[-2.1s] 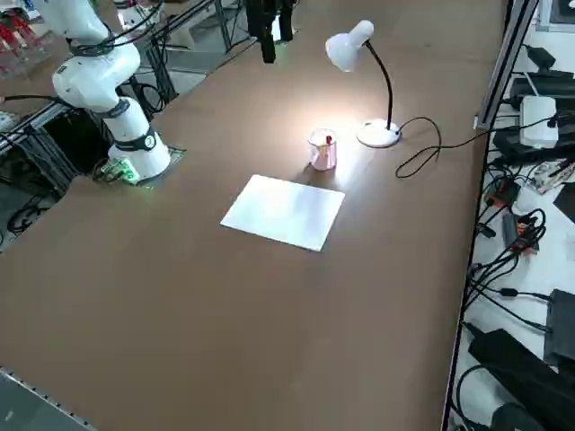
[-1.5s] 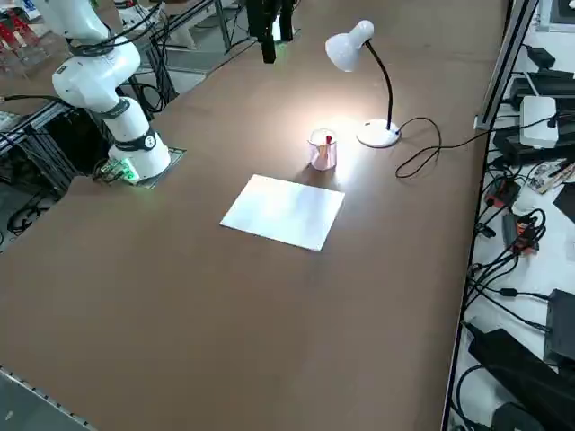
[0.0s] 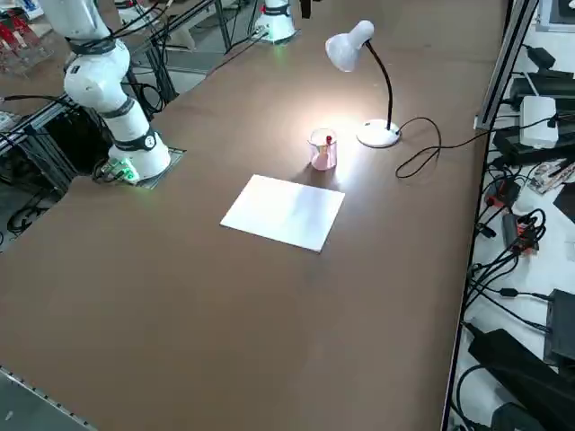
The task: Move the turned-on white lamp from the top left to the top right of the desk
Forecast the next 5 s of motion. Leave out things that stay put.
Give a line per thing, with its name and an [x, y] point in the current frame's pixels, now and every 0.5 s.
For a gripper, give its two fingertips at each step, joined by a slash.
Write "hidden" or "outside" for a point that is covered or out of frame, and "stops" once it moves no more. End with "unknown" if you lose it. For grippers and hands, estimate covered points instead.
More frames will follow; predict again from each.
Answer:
white desk lamp: [366, 84] [366, 84] [366, 84] [366, 84] [366, 83] [367, 83] [369, 86] [375, 99] [382, 112] [333, 188] [298, 243]
gripper: [306, 18]/[318, 2] [326, 16]/[340, 3] [344, 27]/[358, 15] [354, 34]/[367, 23] [362, 40]/[374, 28] [365, 42]/[374, 32] [370, 39]/[381, 28] [381, 25]/[398, 11] [382, 66]/[411, 50] [330, 161]/[367, 148] [292, 205]/[331, 194]

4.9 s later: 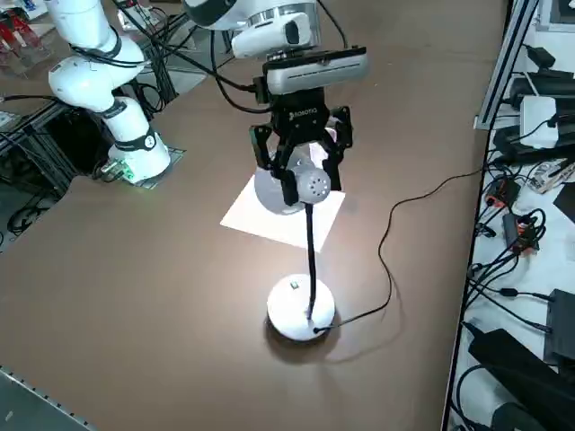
white desk lamp: [296, 244] [303, 240] [309, 236] [314, 232] [317, 228] [314, 227] [310, 226] stops
gripper: [294, 204]/[333, 192] [298, 205]/[334, 194] [307, 191]/[342, 179] [314, 195]/[347, 181] [313, 190]/[346, 176] [306, 188]/[339, 174] [304, 187]/[337, 173] [297, 182]/[341, 166] [299, 181]/[342, 164] [295, 153]/[343, 135] [273, 104]/[320, 85]

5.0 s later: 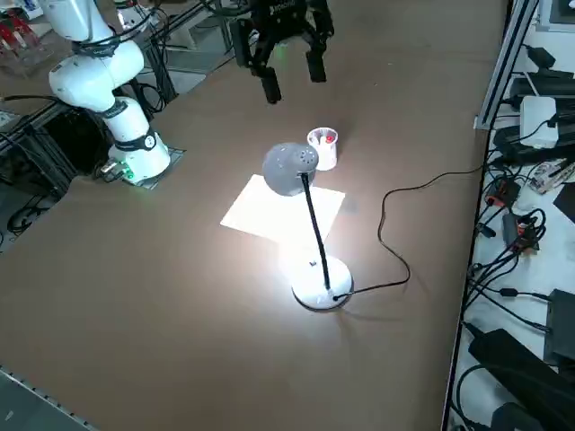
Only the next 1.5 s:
gripper: [273, 104]/[320, 85] [254, 73]/[286, 54] [261, 44]/[284, 26] [255, 53]/[275, 34]

